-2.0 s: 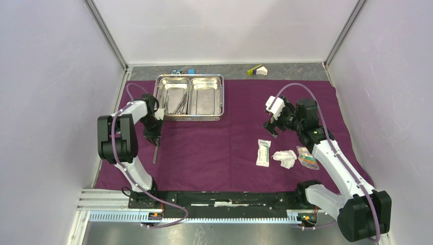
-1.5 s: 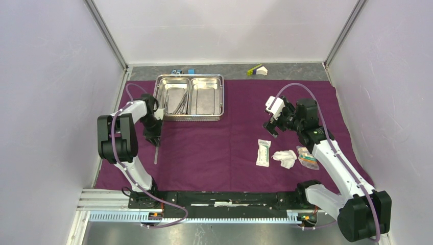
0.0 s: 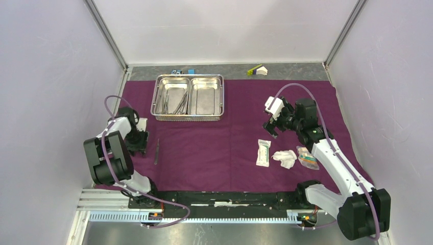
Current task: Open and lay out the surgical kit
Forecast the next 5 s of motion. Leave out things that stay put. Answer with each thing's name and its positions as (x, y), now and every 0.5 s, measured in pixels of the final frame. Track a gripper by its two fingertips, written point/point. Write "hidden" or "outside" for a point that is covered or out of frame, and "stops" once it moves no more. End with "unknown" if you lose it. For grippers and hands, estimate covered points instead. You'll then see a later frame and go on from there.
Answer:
robot's left gripper: (133, 155)/(143, 156) (127, 156)/(137, 156) (114, 162)/(124, 160) (110, 169)/(120, 166) (109, 168)/(120, 165) (103, 155)/(116, 152) (126, 128)/(140, 128) (133, 113)/(145, 111) (131, 116)/(143, 114) (128, 115)/(141, 113) (126, 103)/(140, 102)
robot's right gripper: (263, 126)/(273, 109) (263, 126)/(273, 110) (263, 127)/(273, 110) (263, 127)/(273, 111) (263, 127)/(273, 111) (263, 128)/(273, 111) (264, 126)/(275, 110) (266, 128)/(276, 113) (269, 129)/(280, 113) stops

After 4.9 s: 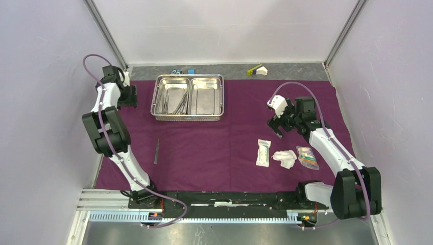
robot's left gripper: (122, 108)/(136, 107) (162, 80)/(176, 84) (174, 89)/(185, 93) (169, 94)/(178, 97) (160, 99)/(167, 100) (172, 98)/(178, 99) (176, 98)/(182, 100) (178, 99)/(183, 101) stops

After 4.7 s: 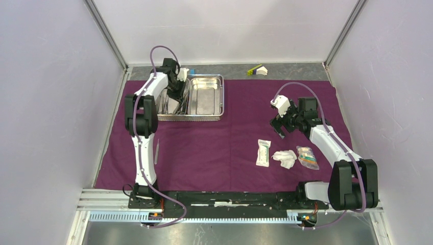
steel tweezers: (181, 104) (184, 103) (187, 103) (191, 105) (205, 119) (218, 132) (217, 131) stops
robot's left gripper: (181, 101)/(182, 102) (178, 96)/(179, 96) (178, 88)/(179, 89) (202, 100)/(202, 100) (219, 122)/(219, 123) (221, 130)/(222, 131) (221, 129)/(221, 130) (221, 129)/(221, 130) (220, 129)/(221, 130) (219, 126)/(220, 129) (217, 117)/(222, 127)
robot's right gripper: (275, 130)/(286, 116) (275, 130)/(286, 116) (273, 130)/(284, 116) (252, 112)/(260, 96) (234, 121)/(235, 106) (233, 126)/(232, 116) (230, 128)/(229, 122) (229, 127)/(228, 124) (228, 127)/(228, 126) (228, 125)/(228, 125) (229, 122)/(229, 122)

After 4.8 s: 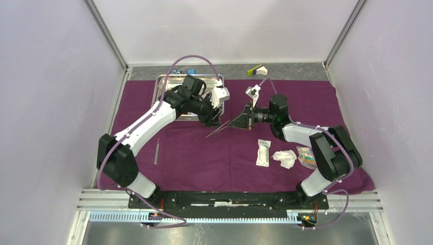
steel tweezers: (218, 129) (219, 126) (219, 123) (219, 123) (219, 121) (200, 135) (185, 144) (181, 148) stops
robot's left gripper: (217, 116)/(220, 125) (218, 116)/(223, 127) (220, 119)/(223, 126) (222, 121)/(224, 125) (222, 121)/(223, 123) (202, 134)/(203, 135) (186, 140)/(188, 140) (181, 146)/(183, 146) (177, 147)/(180, 147) (177, 146)/(181, 146) (176, 144)/(181, 144)
robot's right gripper: (228, 124)/(228, 124) (229, 120)/(229, 120) (231, 119)/(231, 119) (231, 119)/(231, 119) (232, 118)/(233, 117) (254, 115)/(257, 114) (266, 108)/(271, 105) (269, 108)/(275, 104) stops

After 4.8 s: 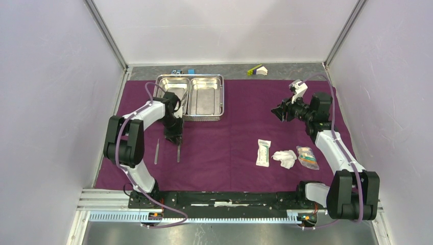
steel tweezers: (179, 150) (186, 145) (194, 140) (202, 135) (211, 137) (212, 139) (212, 136) (212, 132) (213, 129) (214, 127) (214, 125)
robot's left gripper: (177, 144)/(181, 143) (178, 144)/(180, 144) (182, 140)/(183, 140) (199, 125)/(199, 125) (212, 140)/(212, 140) (212, 142)/(212, 143) (211, 142)/(211, 143) (207, 125)/(211, 134) (210, 113)/(217, 125) (215, 117)/(220, 125) (217, 119)/(219, 123)
robot's right gripper: (272, 109)/(277, 106) (272, 110)/(278, 106) (270, 109)/(276, 105) (233, 120)/(235, 110) (218, 139)/(216, 130) (216, 139)/(215, 136) (215, 138)/(215, 138) (215, 129)/(215, 129) (221, 121)/(221, 121) (222, 118)/(222, 118) (223, 117)/(223, 117)

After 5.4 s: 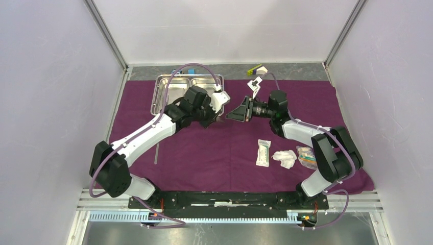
steel tweezers: (213, 122) (222, 125) (226, 127) (226, 128) (225, 128) (225, 127) (224, 127) (222, 126) (218, 121) (218, 106) (215, 97)
robot's left gripper: (214, 117)/(215, 120) (208, 124)/(210, 127) (186, 111)/(196, 118) (186, 111)/(196, 118) (187, 113)/(197, 119) (187, 113)/(197, 120) (188, 113)/(198, 119) (185, 109)/(195, 115) (184, 100)/(195, 106) (194, 93)/(201, 101) (208, 94)/(212, 101)
robot's right gripper: (226, 116)/(227, 115) (231, 115)/(234, 112) (231, 127)/(232, 117) (232, 128)/(231, 117) (230, 126)/(228, 119) (230, 124)/(229, 121) (229, 124)/(229, 123) (229, 125)/(229, 125) (225, 121)/(225, 121) (220, 109)/(220, 109) (218, 103)/(218, 103)

